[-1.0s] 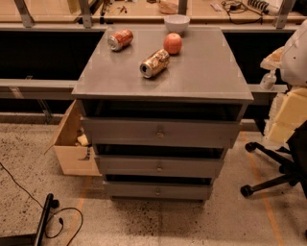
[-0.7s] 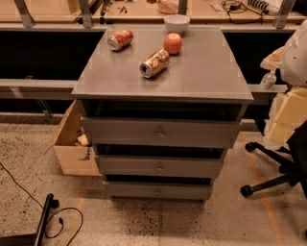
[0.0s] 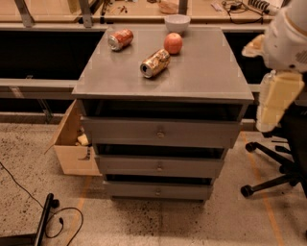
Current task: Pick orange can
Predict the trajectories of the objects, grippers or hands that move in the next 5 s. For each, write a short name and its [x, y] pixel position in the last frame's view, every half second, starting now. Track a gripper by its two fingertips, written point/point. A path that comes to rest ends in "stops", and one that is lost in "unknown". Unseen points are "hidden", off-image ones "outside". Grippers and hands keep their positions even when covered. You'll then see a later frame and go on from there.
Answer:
robot gripper: [243, 53]/[263, 130] [213, 34]/[245, 100] [194, 13]/[231, 75] [186, 14]/[223, 72] [178, 16]/[215, 69] [159, 21]/[199, 68] [141, 28]/[182, 69] [132, 38]/[176, 69] [131, 45]/[175, 69] [135, 51]/[173, 73] [139, 60]/[171, 77]

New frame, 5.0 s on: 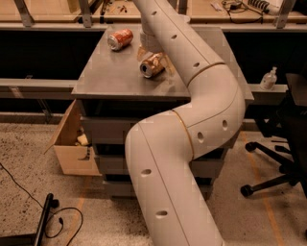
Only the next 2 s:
orange can: [154, 64] [155, 64] [155, 63] [156, 54] [157, 45]
robot gripper: [139, 60]/[171, 77] [141, 63]/[166, 77] [143, 67]/[162, 77] [143, 53]/[160, 70] [143, 39]/[158, 62]

